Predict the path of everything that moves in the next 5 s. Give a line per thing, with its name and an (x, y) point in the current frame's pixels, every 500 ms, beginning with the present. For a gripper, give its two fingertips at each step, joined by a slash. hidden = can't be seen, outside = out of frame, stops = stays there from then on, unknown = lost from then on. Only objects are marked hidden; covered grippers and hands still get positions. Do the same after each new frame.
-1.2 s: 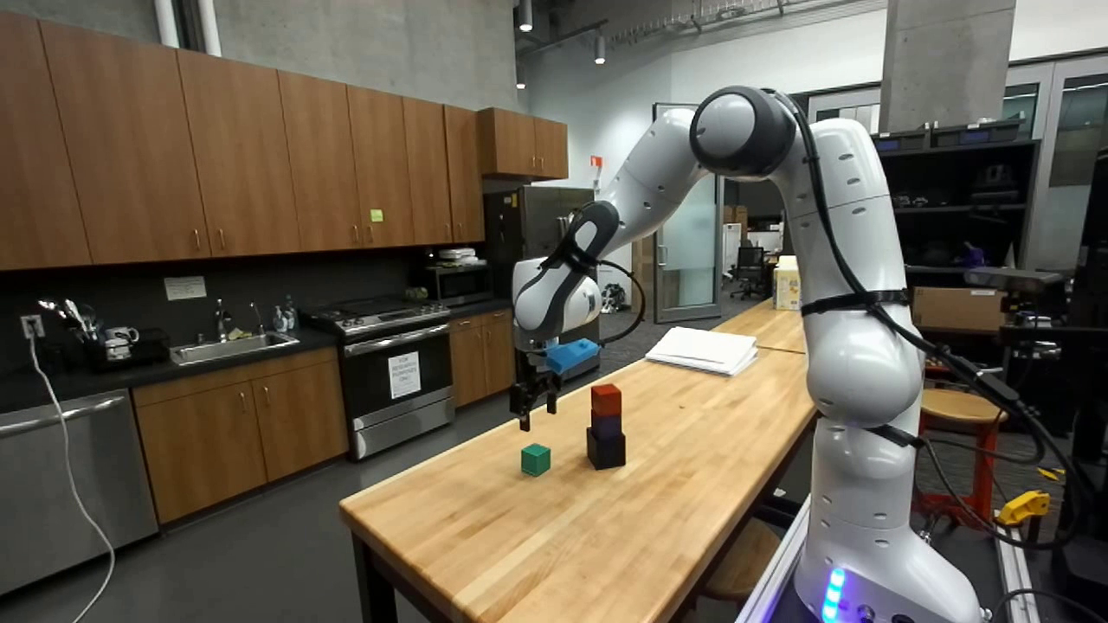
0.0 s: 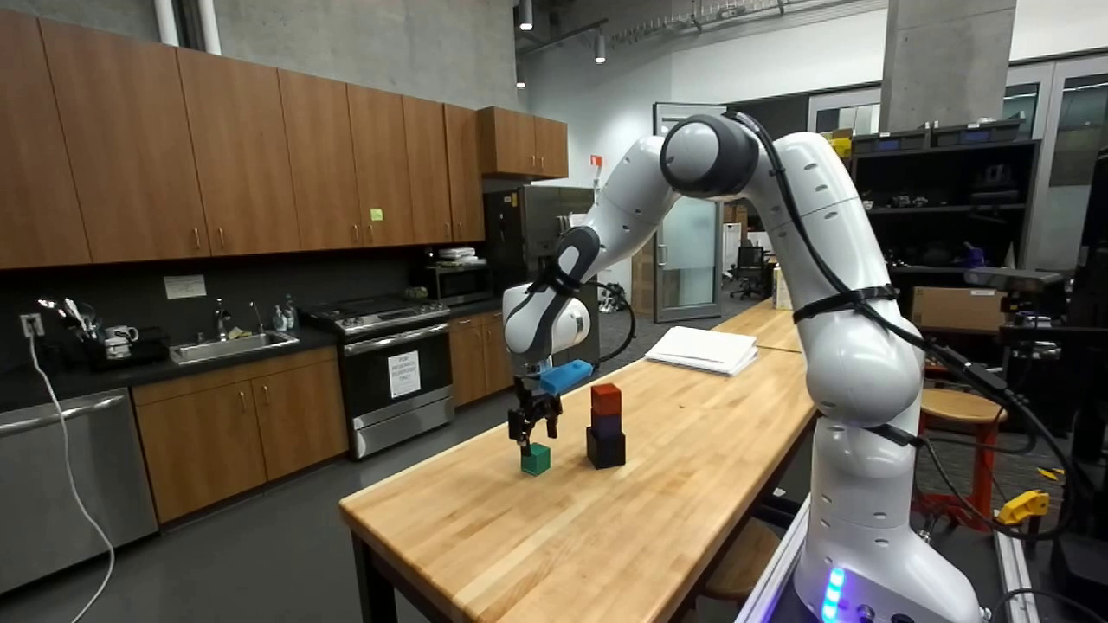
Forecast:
green cube: (535, 460) (535, 460) (536, 460) (535, 444) (533, 418) (532, 390) (536, 360) (552, 346) (573, 345) (591, 352) (603, 361)
gripper: (553, 438)/(529, 455) (551, 441)/(527, 458) (549, 447)/(529, 462) (544, 447)/(531, 456) (542, 420)/(529, 428) (542, 385)/(528, 393) (545, 355)/(530, 363) (561, 339)/(544, 347) (583, 341)/(566, 348) (602, 349)/(583, 354) (613, 357)/(593, 362)

